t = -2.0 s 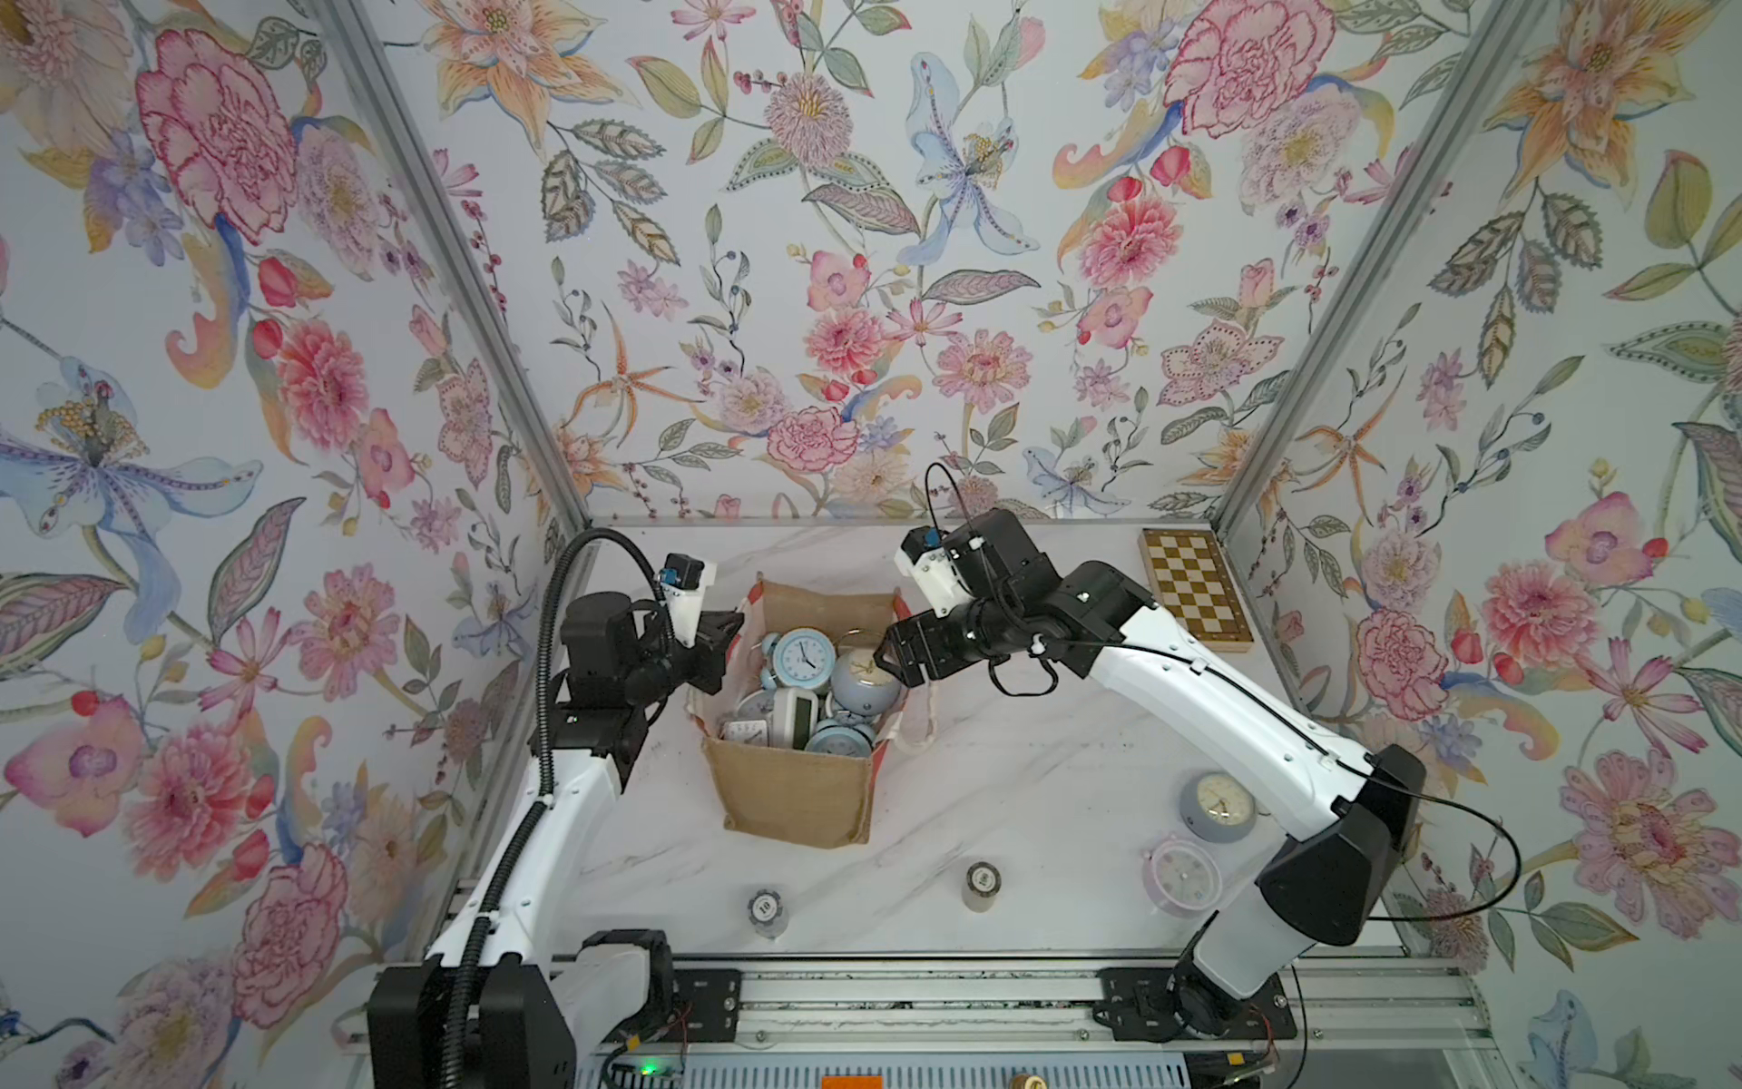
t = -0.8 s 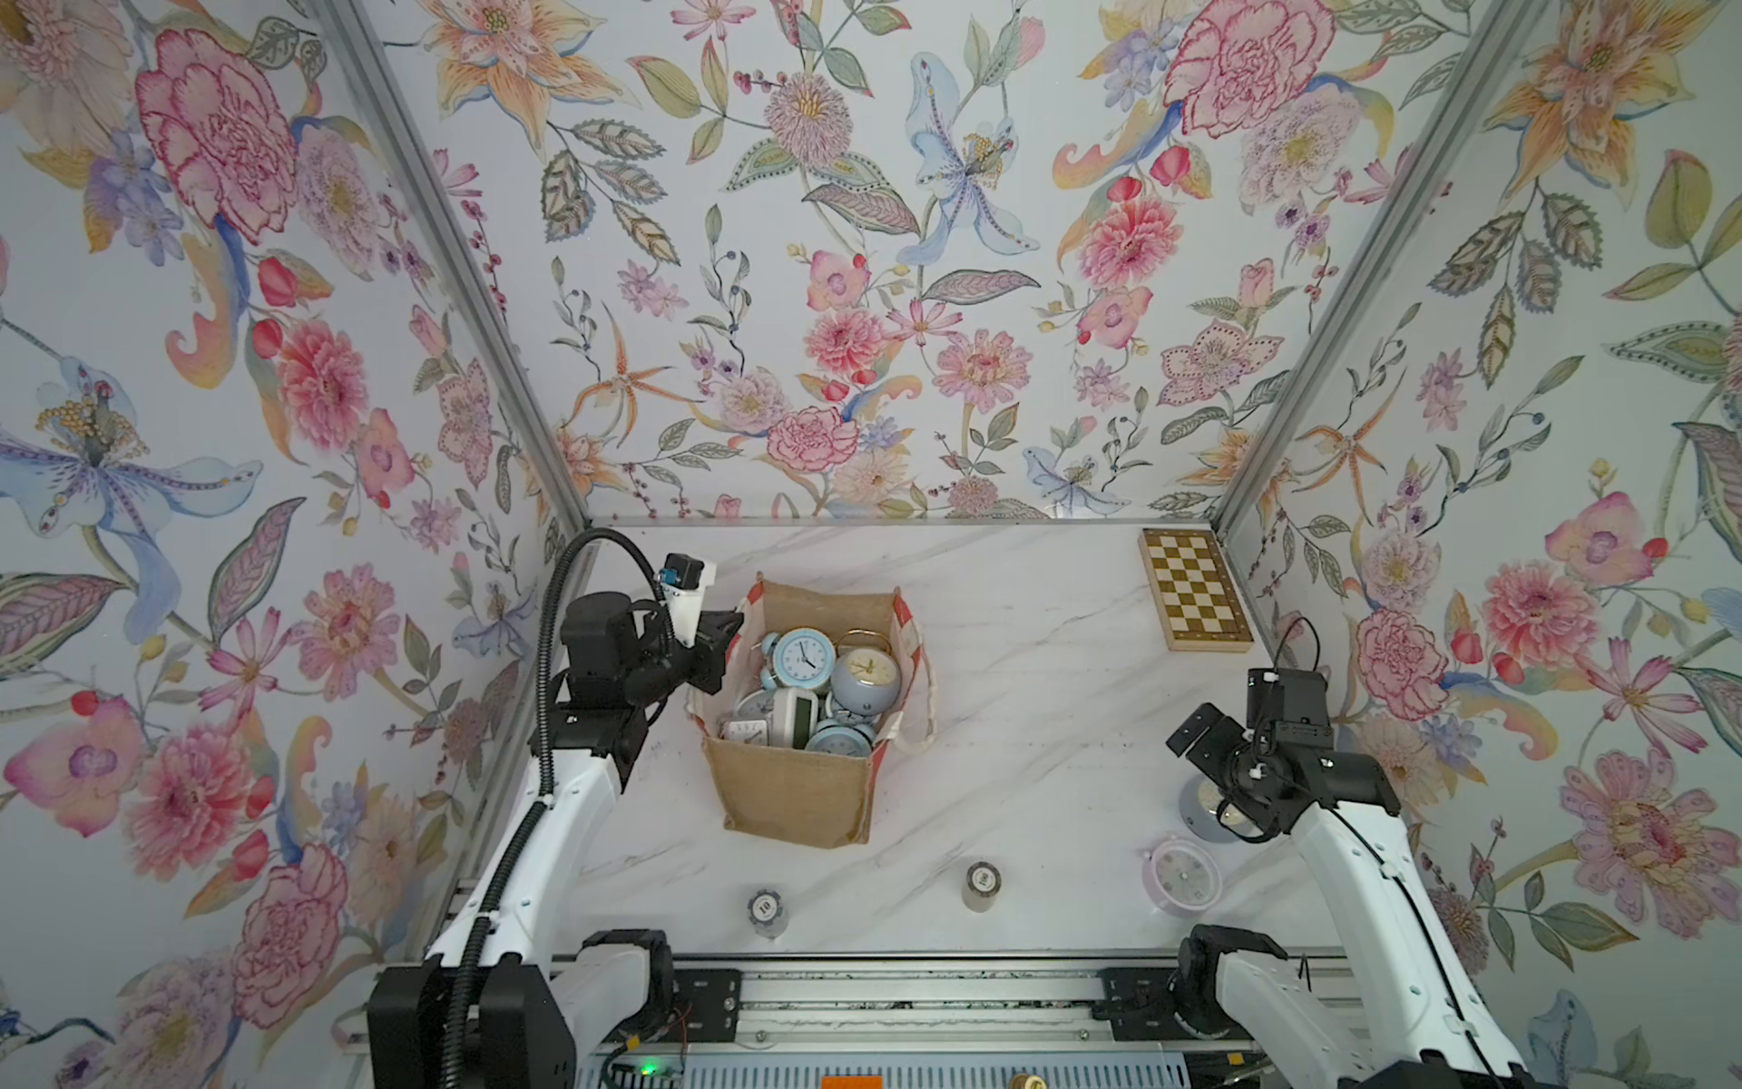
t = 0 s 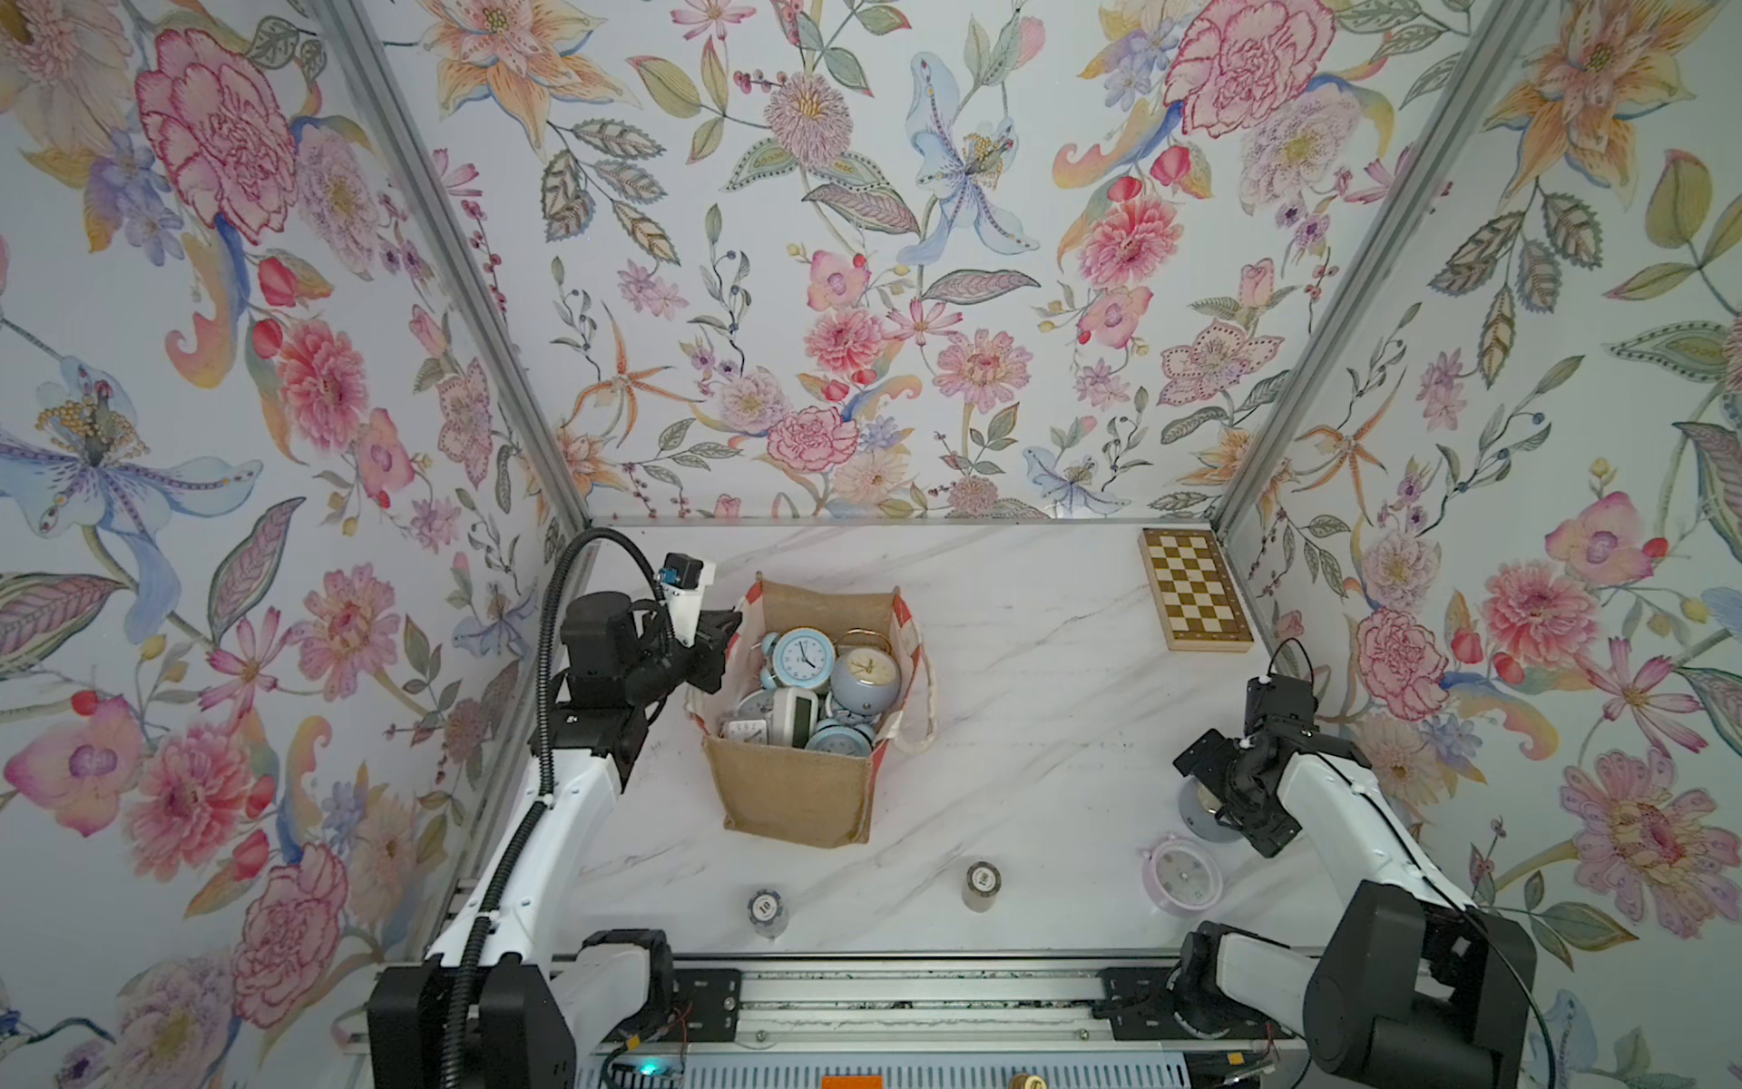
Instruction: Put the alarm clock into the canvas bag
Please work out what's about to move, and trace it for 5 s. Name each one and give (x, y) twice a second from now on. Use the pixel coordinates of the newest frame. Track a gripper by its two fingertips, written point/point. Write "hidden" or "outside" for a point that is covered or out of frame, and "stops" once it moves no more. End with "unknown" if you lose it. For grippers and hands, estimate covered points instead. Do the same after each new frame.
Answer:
grey-blue alarm clock with cream face: (1217, 806) (1217, 806) (1206, 787) (1124, 702) (1007, 645) (896, 634) (814, 691) (778, 721) stops
robot's right gripper: (1191, 774)/(1250, 833) (1186, 788)/(1238, 839) (1178, 762)/(1230, 812) (1089, 694)/(1146, 717) (976, 661)/(1032, 657) (865, 654)/(919, 634) (765, 709)/(815, 681) (751, 742)/(800, 715) (757, 745)/(813, 715) (749, 744)/(806, 711) (740, 753)/(780, 727)

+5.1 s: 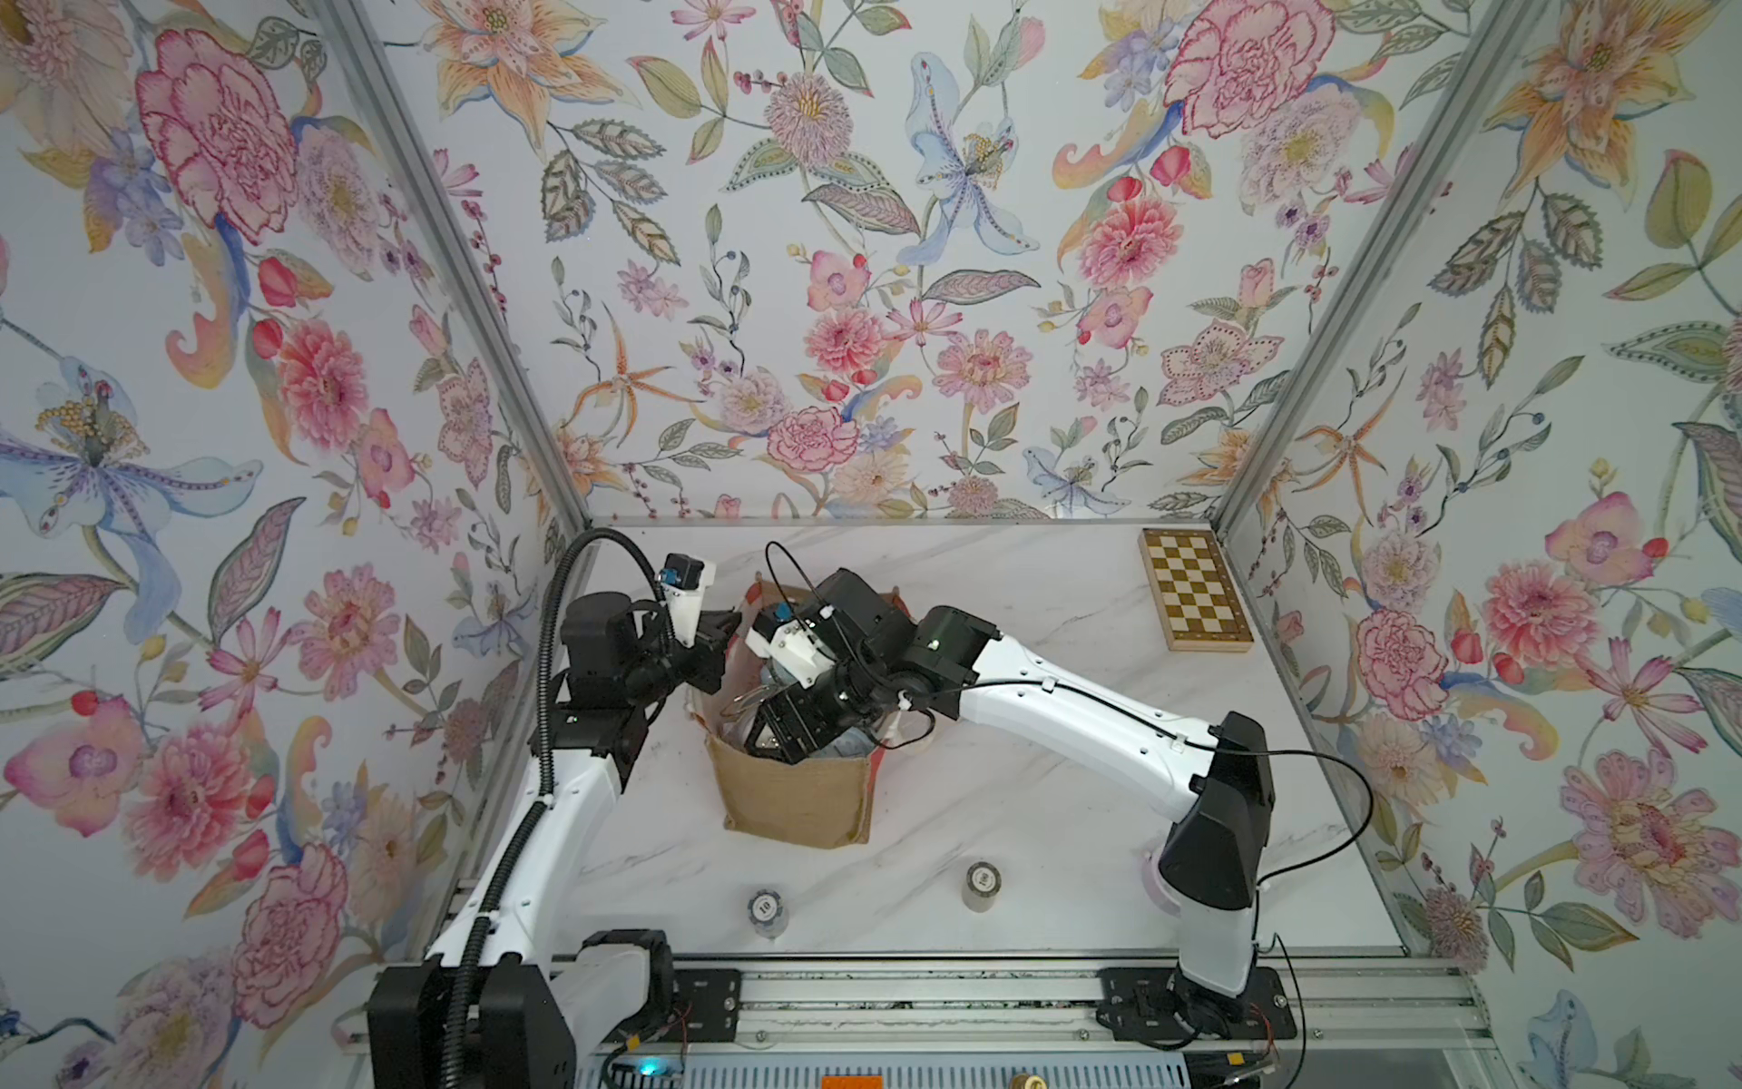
pink round alarm clock: (1181, 874) (1181, 874) (1181, 874) (1181, 874) (1181, 874) (1185, 871) (1189, 869) (1189, 864) (1189, 857) (1187, 850) (1141, 769)
robot's right gripper: (749, 748)/(791, 721) (839, 736)/(882, 693) (961, 734)/(1020, 713) (1084, 774)/(1147, 823) (1145, 835)/(1200, 907) (1153, 829)/(1189, 909) (1148, 847)/(1178, 925) (1149, 831)/(1177, 894) (1169, 827)/(1206, 900) (1171, 825)/(1202, 890) (1127, 753)/(1162, 806)

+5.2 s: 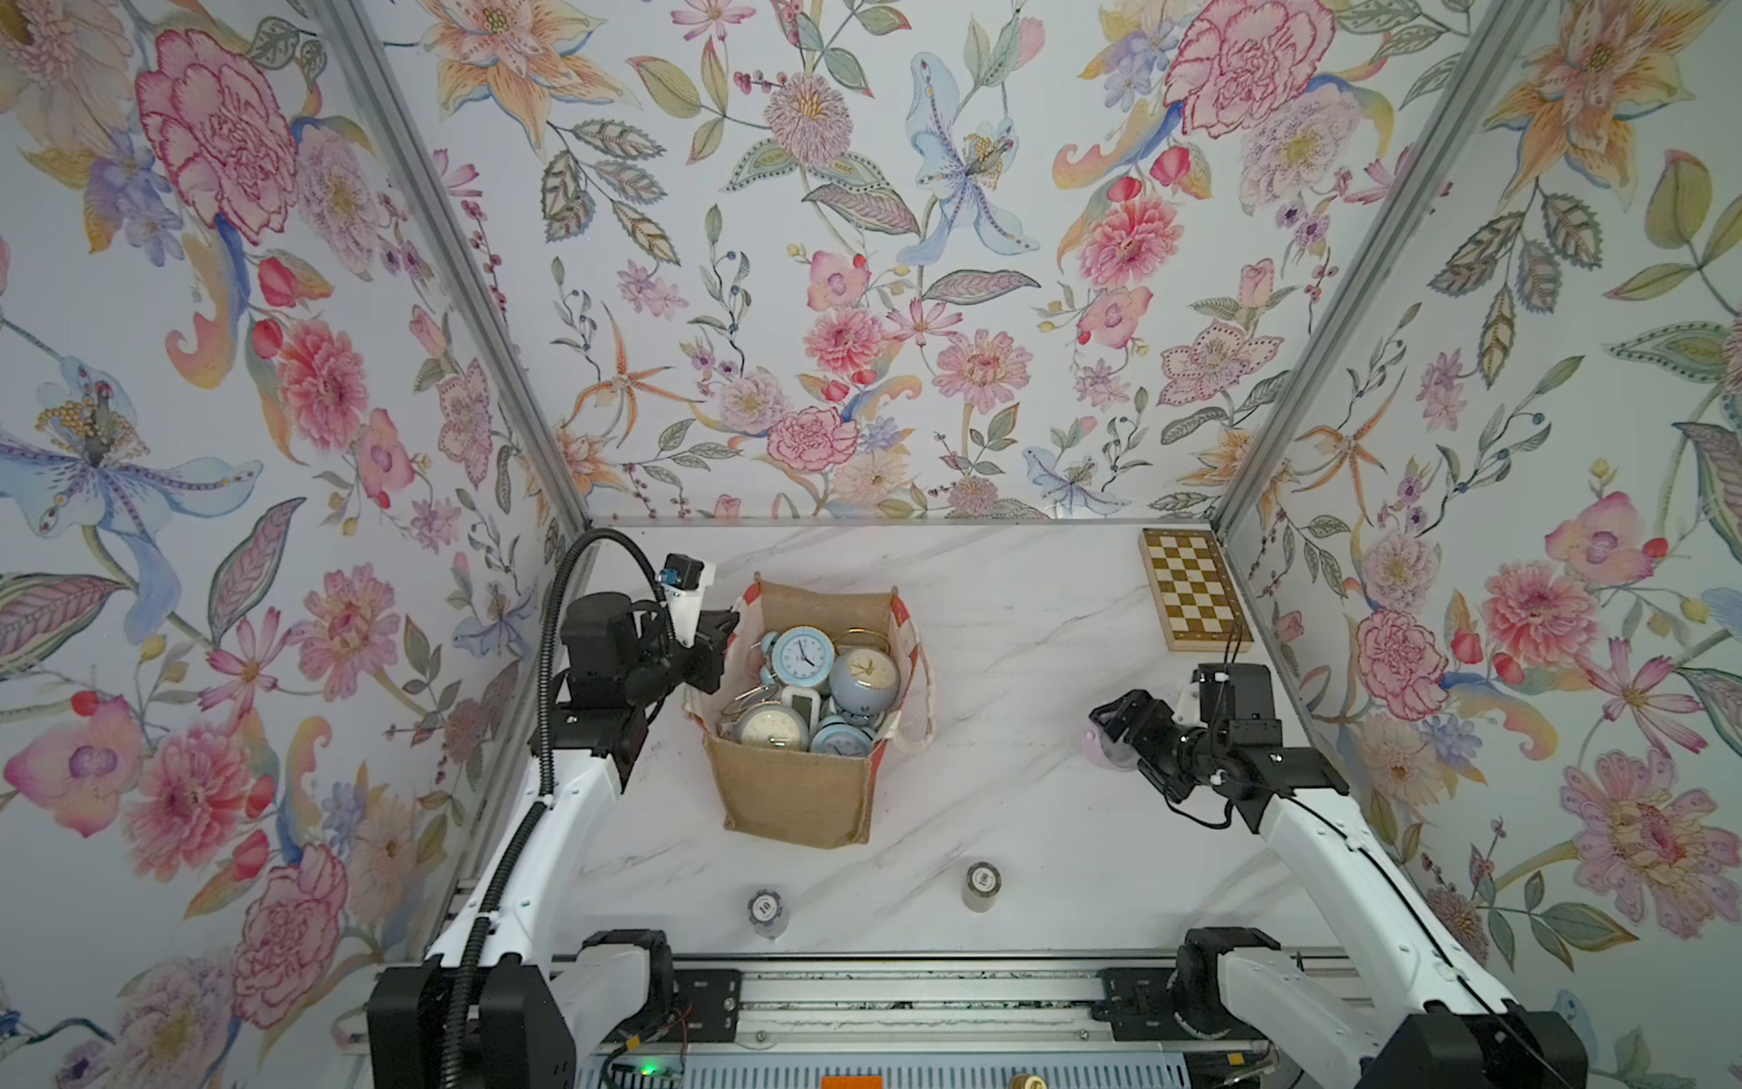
grey-blue alarm clock with cream face: (770, 724) (770, 724) (770, 724) (770, 724) (770, 724) (770, 724) (770, 724) (778, 723) (803, 709) (873, 653) (890, 618)
pink round alarm clock: (1121, 735) (987, 651) (858, 634) (797, 649) (774, 655) (762, 663) (759, 664) (766, 662) (790, 650) (861, 604) (873, 572)
tan canvas bag with red trim: (806, 716) (806, 716) (806, 716) (806, 716) (806, 716) (806, 716) (806, 716) (811, 712) (834, 697) (905, 646) (920, 616)
robot's left gripper: (736, 616)/(737, 616) (736, 616)/(737, 616) (736, 615)/(737, 616) (736, 615)/(737, 616) (736, 615)/(737, 616) (725, 608)/(741, 615) (689, 615)/(725, 623) (708, 639)/(720, 641) (774, 623)/(775, 623) (843, 568)/(843, 568) (848, 535)/(855, 535)
robot's right gripper: (1094, 716)/(1132, 757) (964, 633)/(1005, 648) (823, 646)/(871, 632) (778, 659)/(830, 634) (768, 653)/(823, 626) (769, 637)/(832, 606) (865, 652)/(933, 632) (881, 683)/(910, 681) (906, 657)/(907, 657) (978, 589)/(980, 589) (985, 554)/(1002, 557)

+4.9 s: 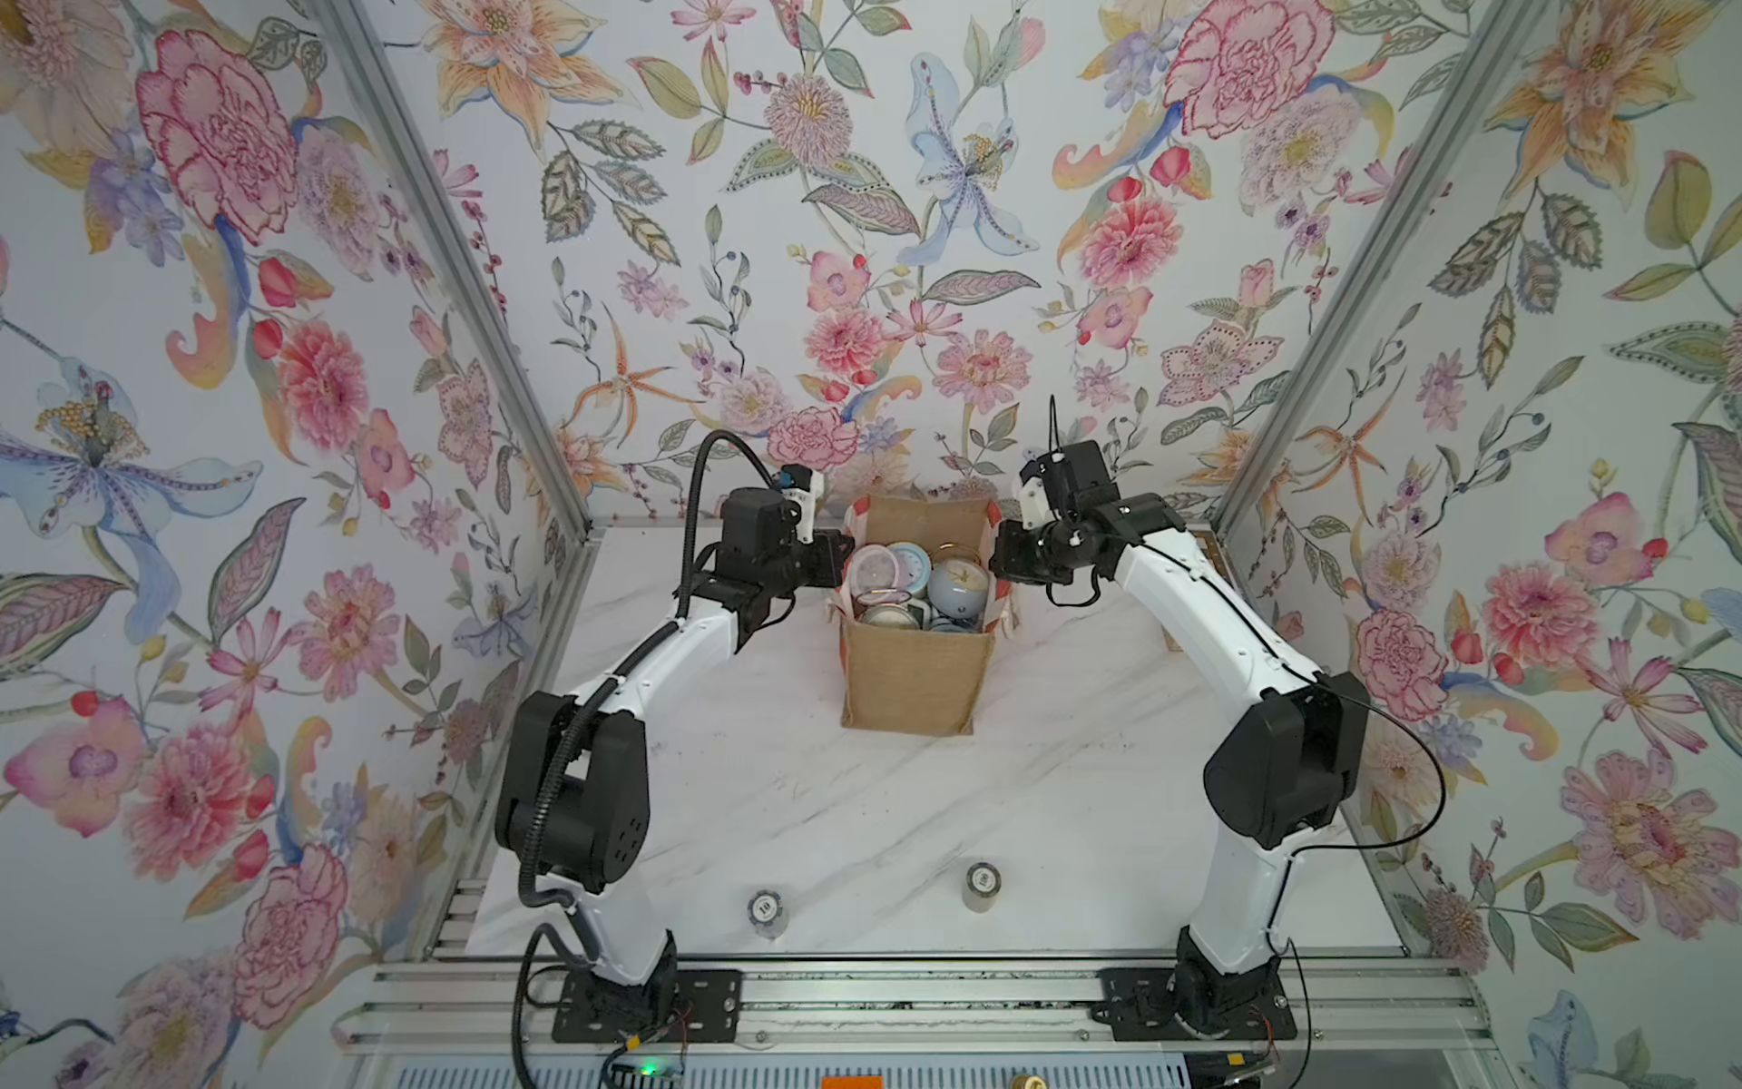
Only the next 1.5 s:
robot's left gripper: (852, 540)/(853, 540) (811, 502)/(841, 506) (704, 567)/(771, 570) (641, 657)/(712, 658)
robot's right gripper: (989, 563)/(995, 564) (1028, 529)/(1075, 537) (1095, 625)/(1163, 635) (1109, 681)/(1178, 686)

